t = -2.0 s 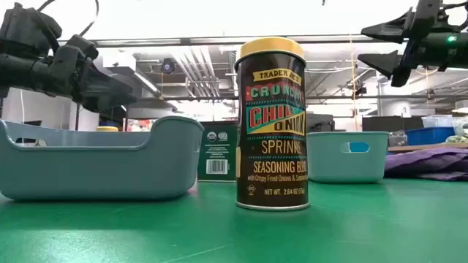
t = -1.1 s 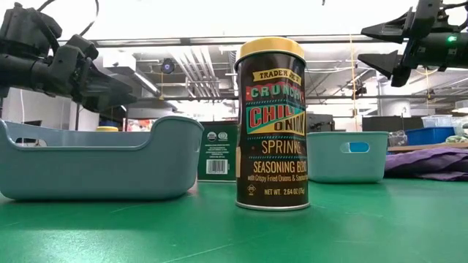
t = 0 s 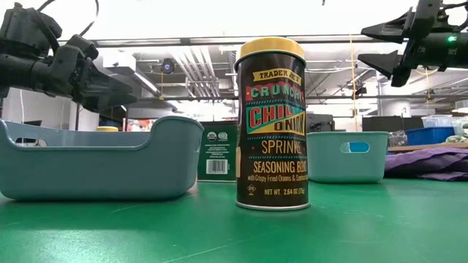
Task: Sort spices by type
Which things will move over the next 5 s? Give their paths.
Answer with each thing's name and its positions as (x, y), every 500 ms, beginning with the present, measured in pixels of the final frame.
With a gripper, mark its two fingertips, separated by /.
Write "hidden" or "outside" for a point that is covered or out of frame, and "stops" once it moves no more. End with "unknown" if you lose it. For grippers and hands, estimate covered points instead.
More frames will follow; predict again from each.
robot's left gripper: (137, 100)/(132, 91) (137, 100)/(132, 91) (137, 100)/(132, 91) (138, 93)/(134, 82) (143, 6)/outside (126, 40)/(123, 20) (131, 42)/(133, 20) (133, 57)/(140, 35) (127, 62)/(134, 41) (128, 57)/(131, 35) (132, 44)/(135, 20)
robot's right gripper: (357, 41)/(355, 62) (357, 41)/(355, 62) (356, 45)/(356, 58) (357, 39)/(357, 63) (332, 33)/(341, 56) (290, 19)/(302, 40) (273, 66)/(290, 79) (244, 67)/(259, 87) (242, 64)/(266, 87) (229, 81)/(247, 101) (217, 112)/(230, 124)

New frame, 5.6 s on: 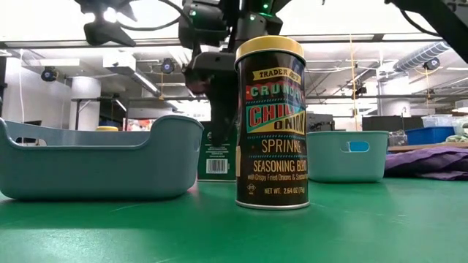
green rectangular spice tin: (218, 151) (225, 81) (230, 24) hidden hidden hidden hidden hidden hidden hidden hidden
robot's left gripper: (135, 45)/(137, 22) (155, 33)/(158, 10) outside outside outside outside outside outside outside outside outside
robot's right gripper: (222, 145)/(232, 153) (223, 114)/(227, 118) (232, 5)/(236, 12) outside outside outside outside outside outside outside outside

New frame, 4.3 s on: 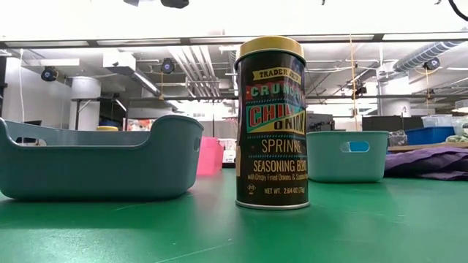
green rectangular spice tin: hidden hidden hidden hidden hidden hidden (307, 129) (309, 142) hidden hidden hidden
robot's left gripper: outside outside outside outside outside outside outside outside outside outside (156, 2)/outside
robot's right gripper: outside outside outside outside (285, 50)/(289, 55) (286, 92)/(292, 95) (308, 112)/(315, 113) (315, 134)/(323, 135) (338, 137)/(346, 138) (340, 141)/(349, 142) (337, 140)/(350, 142)

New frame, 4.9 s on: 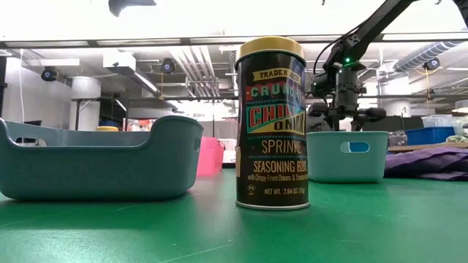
small spice jar with yellow lid: (108, 148) (108, 148) (108, 148) (108, 148) (108, 148) (108, 148) (108, 148) (108, 148) (108, 148) (107, 147) (109, 129)
robot's left gripper: (157, 3)/outside (155, 0)/outside (151, 1)/outside (141, 21)/(148, 4) (127, 83)/(141, 77) (110, 110)/(124, 109) (104, 118)/(121, 117) (102, 131)/(121, 130) (101, 138)/(120, 138) (104, 138)/(117, 138) (102, 122)/(115, 123)
robot's right gripper: (338, 142)/(351, 144) (336, 138)/(349, 140) (329, 124)/(341, 126) (302, 70)/(311, 73) (291, 57)/(299, 61) (284, 66)/(294, 70) stops

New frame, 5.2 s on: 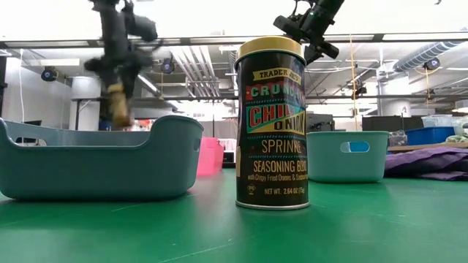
small spice jar with yellow lid: (119, 106) (151, 99) (163, 106) (161, 123) (159, 139) hidden hidden hidden hidden hidden hidden
robot's left gripper: (116, 99)/(127, 98) (157, 78)/(167, 74) (164, 102)/(173, 100) (166, 120)/(174, 119) (159, 130)/(168, 130) (168, 132)/(177, 132) (165, 133)/(175, 133) (164, 132)/(176, 131) (171, 112)/(181, 110) (173, 64)/(182, 56) (152, 9)/outside
robot's right gripper: (284, 66)/(294, 71) (284, 66)/(294, 71) (307, 76)/(318, 78) (307, 76)/(318, 78) (306, 75)/(318, 78) (306, 75)/(318, 78) (306, 75)/(318, 78) (306, 75)/(318, 78) (303, 74)/(314, 77) (270, 69)/(275, 75) (249, 114)/(250, 117)

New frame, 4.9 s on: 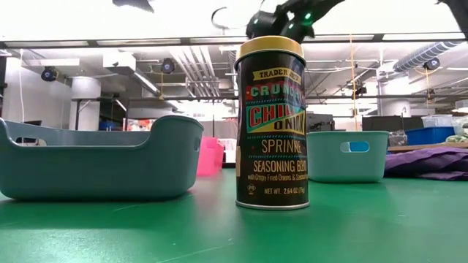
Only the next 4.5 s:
robot's left gripper: (157, 16)/(165, 0) outside outside outside outside (147, 2)/outside (146, 1)/outside (147, 1)/outside (148, 2)/outside (156, 7)/outside
robot's right gripper: (253, 108)/(255, 110) (244, 128)/(246, 130) (249, 136)/(250, 135) (253, 159)/(256, 157) (253, 159)/(255, 159) (252, 135)/(254, 136) (265, 72)/(264, 79) (331, 85)/(326, 93) (332, 123)/(328, 127) (325, 138)/(322, 139)

